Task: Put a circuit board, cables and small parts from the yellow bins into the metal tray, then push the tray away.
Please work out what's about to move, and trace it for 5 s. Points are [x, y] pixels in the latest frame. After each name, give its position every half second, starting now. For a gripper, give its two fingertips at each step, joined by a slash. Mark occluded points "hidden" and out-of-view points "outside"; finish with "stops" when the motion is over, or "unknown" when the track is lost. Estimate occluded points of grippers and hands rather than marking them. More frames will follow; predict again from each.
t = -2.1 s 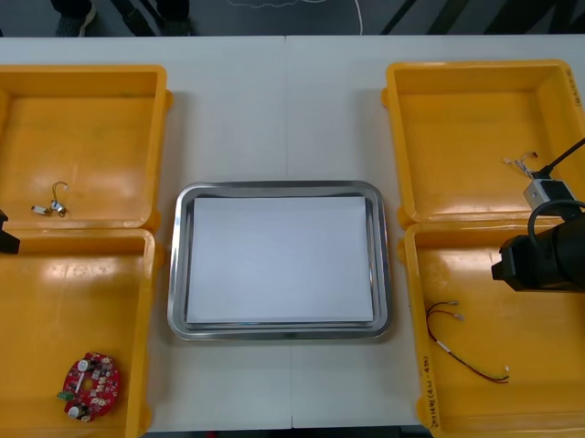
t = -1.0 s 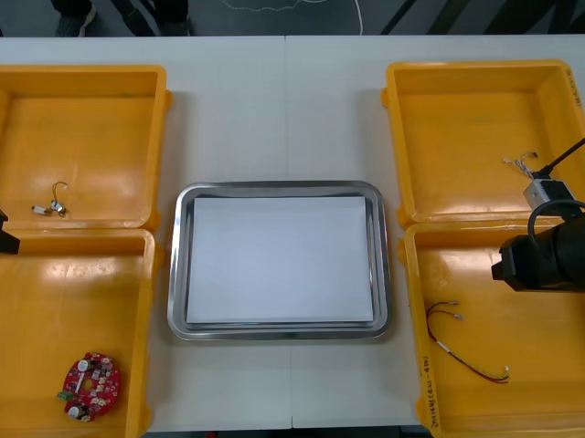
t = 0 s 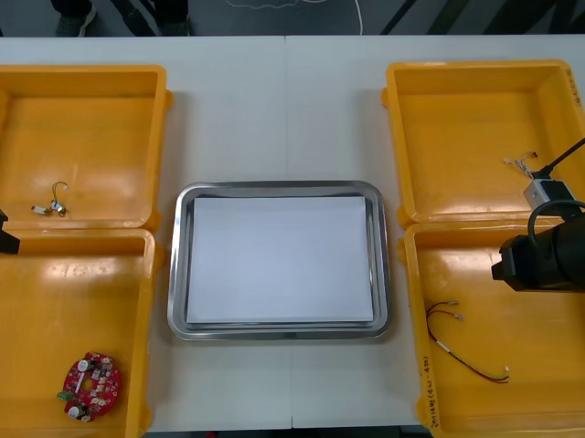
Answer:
robot's left gripper: [20, 248]/outside [20, 248]/outside [20, 248]/outside [20, 248]/outside [20, 248]/outside [20, 248]/outside [20, 248]/outside [20, 248]/outside [20, 248]/outside [29, 285]/outside [55, 322]/[21, 325]
robot's right gripper: [489, 276]/[522, 276] [489, 276]/[522, 276] [489, 276]/[522, 276] [489, 276]/[522, 276] [489, 276]/[522, 276] [489, 276]/[522, 276] [489, 276]/[522, 276] [489, 276]/[522, 276] [495, 289]/[527, 291] [496, 299]/[526, 293] [477, 323]/[506, 312]

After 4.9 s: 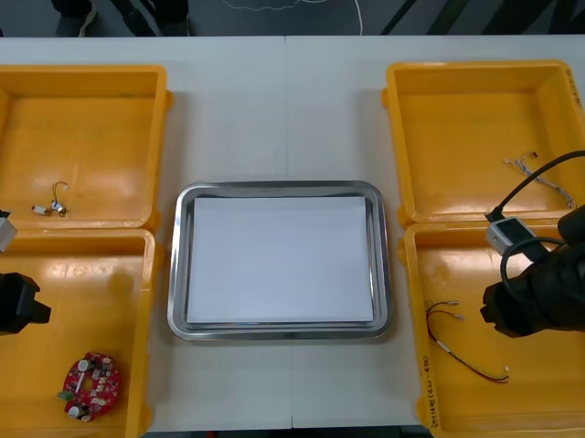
round red circuit board: [90, 387] [90, 387] [90, 387] [90, 387] [90, 387] [90, 387] [90, 387] [91, 387] [86, 370] [81, 354] [79, 341]
red and black cable: [455, 346] [455, 346] [455, 346] [455, 346] [455, 346] [455, 346] [455, 346] [465, 339] [489, 341] [513, 343] [525, 345]
robot's left gripper: [52, 318]/[18, 321] [66, 329]/[32, 336] [86, 338]/[53, 344] [96, 351]/[63, 356] [104, 351]/[72, 356] [104, 356]/[73, 362] [103, 363]/[72, 369] [101, 365]/[84, 368] [97, 365]/[88, 367] [78, 354]/[69, 356] [84, 309]/[76, 312]
robot's right gripper: [479, 319]/[508, 308] [472, 336]/[500, 326] [460, 349]/[487, 338] [457, 360]/[484, 348] [456, 369]/[482, 355] [449, 372]/[474, 357] [449, 370]/[474, 356] [465, 362]/[465, 362] [500, 350]/[500, 350] [530, 368]/[531, 368] [519, 369]/[537, 362]

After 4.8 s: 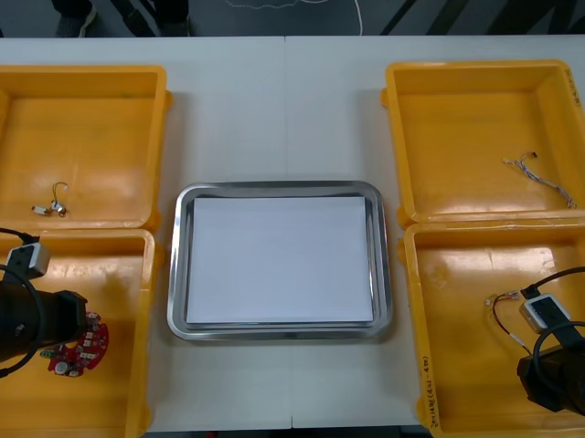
round red circuit board: [78, 344] [80, 335] [83, 327] stops
red and black cable: [527, 344] [522, 345] [516, 347] [516, 347] [516, 347] [516, 347] [516, 348] [514, 351] [519, 349] [521, 343] [494, 336]
robot's left gripper: [81, 322]/[72, 324] [86, 304]/[77, 307] [94, 304]/[68, 311] [76, 301]/[44, 311] [57, 296]/[27, 317] [54, 302]/[35, 333] [65, 305]/[48, 335] [68, 313]/[51, 342] [69, 316]/[54, 344] [70, 319]/[55, 346] [72, 323]/[58, 346]
robot's right gripper: [527, 366]/[528, 366] [512, 369]/[541, 359] [500, 347]/[528, 334] [497, 348]/[523, 334] [491, 348]/[517, 334] [487, 350]/[511, 337] [490, 347]/[504, 339] [494, 344]/[495, 344] [505, 342]/[506, 342] [506, 328]/[507, 328] [483, 322]/[484, 322]

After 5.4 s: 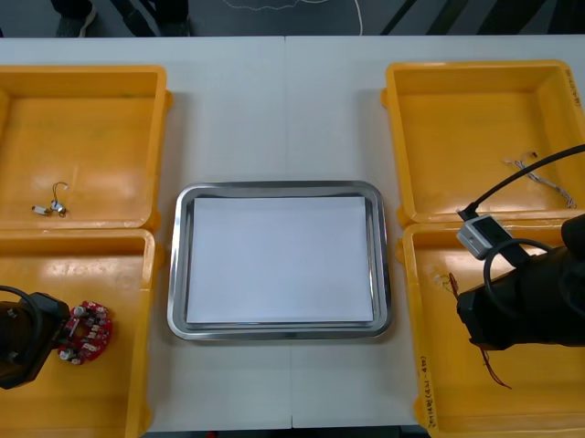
round red circuit board: [84, 332] [85, 329] [59, 339] [49, 300] [82, 280] [131, 266] [173, 266] [209, 276] [218, 281] [226, 285] [226, 293]
red and black cable: [473, 329] [447, 328] [440, 314] stops
robot's left gripper: [66, 333]/[64, 336] [65, 329]/[62, 333] [36, 333]/[33, 337] [30, 288]/[26, 291] [62, 256]/[57, 258] [131, 248]/[126, 248] [171, 233]/[166, 233] [206, 254]/[202, 254] [215, 263]/[211, 262] [225, 263]/[221, 262] [222, 273]/[219, 272]
robot's right gripper: [456, 316]/[457, 315] [432, 311]/[433, 311] [427, 296]/[427, 296] stops

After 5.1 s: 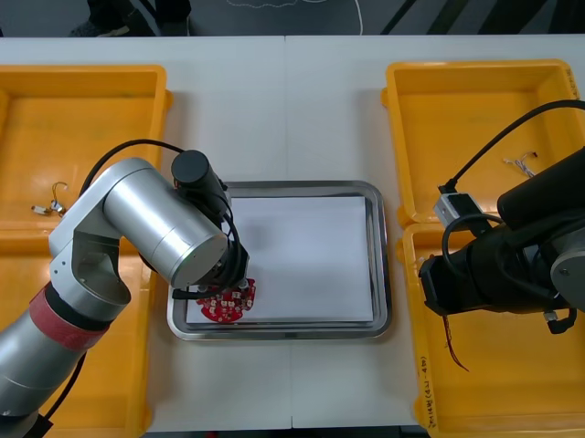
red and black cable: [441, 312] [441, 312] [440, 311] [439, 310] [413, 294] [384, 277] [346, 272] [336, 276] [327, 280] [319, 285] [318, 288]
robot's left gripper: [223, 273]/[219, 272] [238, 276]/[210, 271] [228, 271]/[198, 265] [216, 217]/[184, 215] [191, 188]/[158, 187] [144, 160]/[110, 161] [90, 157]/[56, 162] [52, 162]/[17, 171] [42, 162]/[9, 169] [46, 165]/[14, 172] [44, 180]/[14, 188]
robot's right gripper: [430, 294]/[431, 293] [430, 294]/[431, 293] [430, 293]/[430, 293] [426, 293]/[427, 293] [401, 287]/[402, 287] [370, 269]/[371, 268] [329, 269]/[330, 268] [306, 283]/[306, 282] [306, 284]/[307, 283] [303, 297]/[303, 296] [299, 302]/[303, 283]

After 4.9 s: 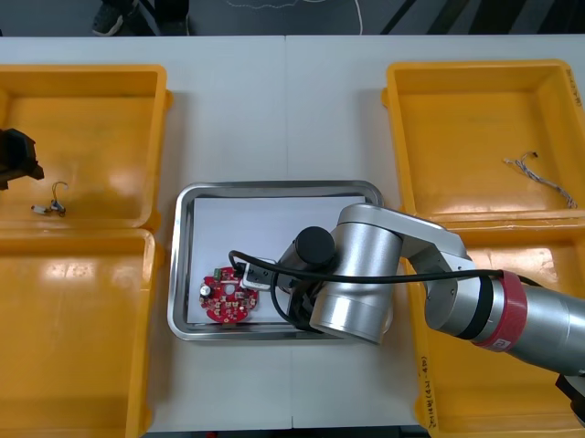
small silver part with thin wire: [46, 205] [46, 205] [46, 205] [44, 205] [42, 203] [43, 204] [47, 205] [49, 204] [46, 195] [39, 175] [39, 162]
robot's left gripper: [46, 176]/[15, 184] [40, 188]/[11, 198] [47, 194]/[20, 204] [55, 200]/[29, 210] [49, 201]/[22, 213] [53, 205]/[25, 217] [52, 212]/[36, 218] [47, 213]/[40, 216] [47, 190]/[40, 192] [41, 174]/[33, 176] [55, 140]/[47, 142]
robot's right gripper: [300, 300]/[302, 287] [300, 301]/[304, 277] [310, 275]/[317, 251] [357, 228]/[369, 206] [418, 174]/[436, 157] [467, 161]/[487, 149] [499, 158]/[522, 148] [520, 152]/[542, 142] [529, 148]/[549, 136] [534, 158]/[554, 148] [536, 160]/[556, 150]

